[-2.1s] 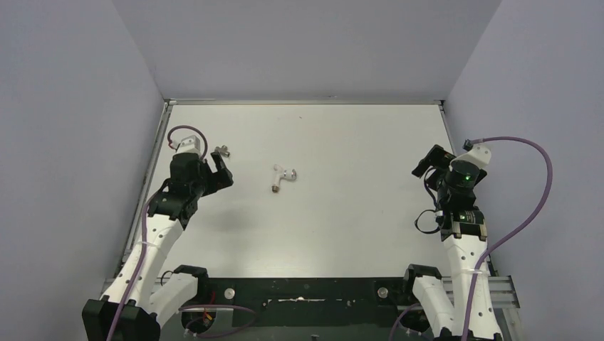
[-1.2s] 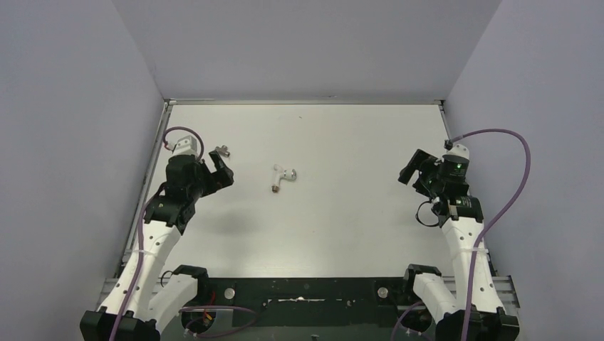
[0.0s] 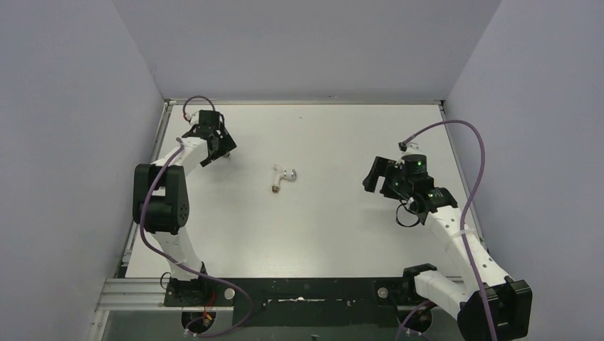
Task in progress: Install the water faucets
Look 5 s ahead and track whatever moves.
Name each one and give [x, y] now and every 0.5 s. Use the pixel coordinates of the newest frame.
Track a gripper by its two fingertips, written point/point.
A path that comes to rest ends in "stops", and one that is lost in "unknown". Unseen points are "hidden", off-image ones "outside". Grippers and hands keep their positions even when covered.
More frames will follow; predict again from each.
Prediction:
robot's left gripper: [210, 159]/[228, 149] [209, 154]/[222, 144] [215, 155]/[227, 144] [216, 154]/[226, 146] [217, 153]/[223, 148] [214, 151]/[220, 147] [252, 153]/[260, 152] [301, 199]/[309, 202] [325, 217]/[332, 222] [324, 217]/[337, 226] [310, 185]/[326, 193]
robot's right gripper: [365, 182]/[390, 188] [368, 182]/[393, 189] [368, 183]/[393, 191] [369, 184]/[394, 191] [369, 185]/[395, 192] [371, 185]/[396, 193] [373, 183]/[398, 190] [378, 180]/[403, 189] [384, 179]/[409, 191] stops

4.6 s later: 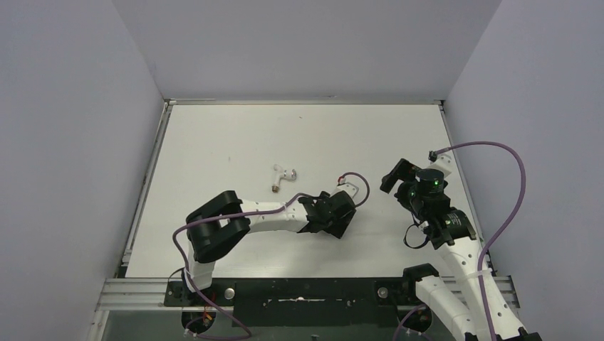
white faucet with chrome knob: [283, 177] [283, 177] [283, 177] [283, 177] [283, 177] [283, 177] [283, 177] [282, 179] [273, 188] [270, 193] [270, 194]
robot's left gripper: [323, 217]/[337, 226] [294, 167]/[310, 175] [267, 173]/[283, 179] [267, 182]/[279, 186] [260, 159]/[270, 160] [269, 161]/[278, 161] [271, 166]/[280, 166] [274, 166]/[280, 166] [269, 175]/[272, 175] [253, 176]/[263, 174] [258, 173]/[278, 175]

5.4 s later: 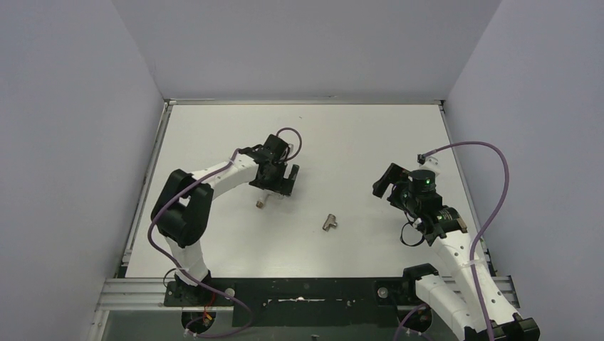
white faucet with chrome knob: [270, 194] [270, 194] [270, 194] [267, 176] [268, 134] [271, 130] [273, 130] [271, 131] [271, 131] [271, 130] [290, 113]
robot's left gripper: [264, 187]/[287, 194] [262, 187]/[286, 194] [267, 188]/[284, 192] [263, 171]/[280, 171] [264, 126]/[276, 116] [269, 122]/[275, 108] stops
robot's right gripper: [376, 185]/[400, 196] [376, 185]/[400, 196] [376, 185]/[400, 196] [375, 182]/[398, 193] [347, 161]/[371, 162] [285, 166]/[310, 145] [272, 147]/[296, 127] [272, 143]/[287, 129] [272, 143]/[288, 129] [275, 139]/[281, 134] [291, 127]/[298, 123]

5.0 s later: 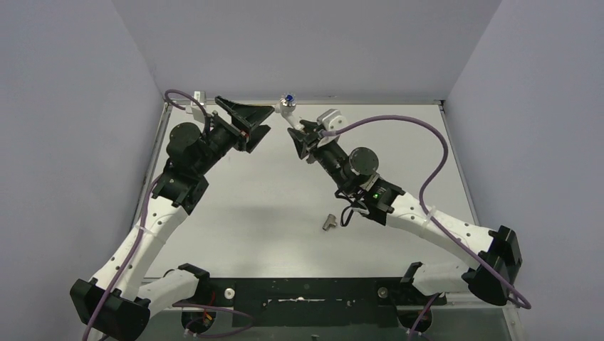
white faucet with chrome knob: [291, 112] [331, 101] [330, 123] [312, 146] [302, 157] [295, 164] stops
robot's left gripper: [268, 125]/[272, 109] [258, 118]/[274, 114] [270, 132]/[284, 145] [292, 152]/[296, 176] [299, 162]/[298, 184] [305, 170]/[303, 186] [311, 175]/[309, 188] [312, 178]/[311, 183] stops
robot's right gripper: [293, 126]/[299, 121] [342, 102]/[349, 101] [334, 141]/[338, 138] [307, 175]/[309, 169] [313, 174]/[314, 166] [308, 176]/[309, 169] stops

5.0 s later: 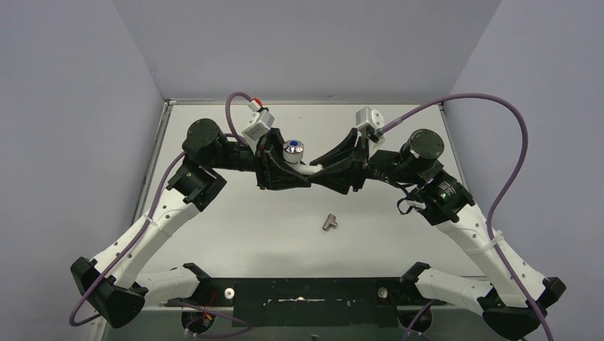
white faucet with chrome knob: [296, 162] [302, 167] [303, 168] [300, 168] [293, 159] [278, 149] [261, 144] [250, 143] stops
robot's left gripper: [314, 177]/[313, 182] [316, 179]/[315, 185] [316, 180]/[315, 186] [315, 184]/[313, 190] [313, 181]/[312, 186] [272, 145]/[274, 149] [263, 148]/[266, 150] [259, 153]/[263, 155] stops
robot's right gripper: [308, 175]/[309, 167] [310, 183]/[312, 167] [324, 190]/[327, 171] [322, 181]/[323, 175] [319, 183]/[322, 171] [344, 173]/[359, 166] [334, 206]/[355, 210] [327, 211]/[346, 218] [324, 216]/[341, 221] [328, 219]/[337, 221] [325, 209]/[334, 207]

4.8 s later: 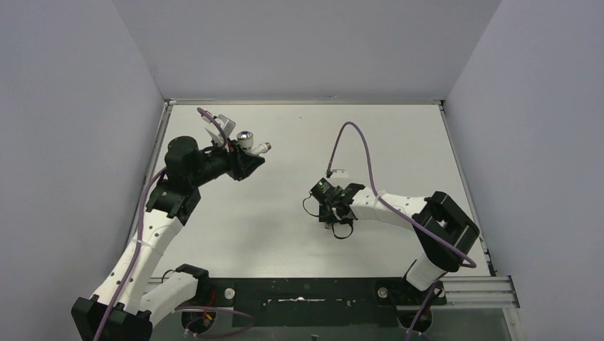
metal tee pipe fitting: [329, 221] [324, 215] [319, 209] [313, 203] [313, 203] [313, 203] [313, 203] [313, 203] [312, 203] [313, 196] [315, 187]
robot's right gripper: [329, 217]/[338, 217] [316, 203]/[323, 198] [308, 206]/[317, 194] [308, 210]/[323, 197] [318, 199]/[338, 193] [315, 202]/[334, 194] [314, 210]/[328, 203] [311, 211]/[320, 206] [311, 209]/[319, 205] [313, 206]/[316, 204] [315, 199]/[319, 197]

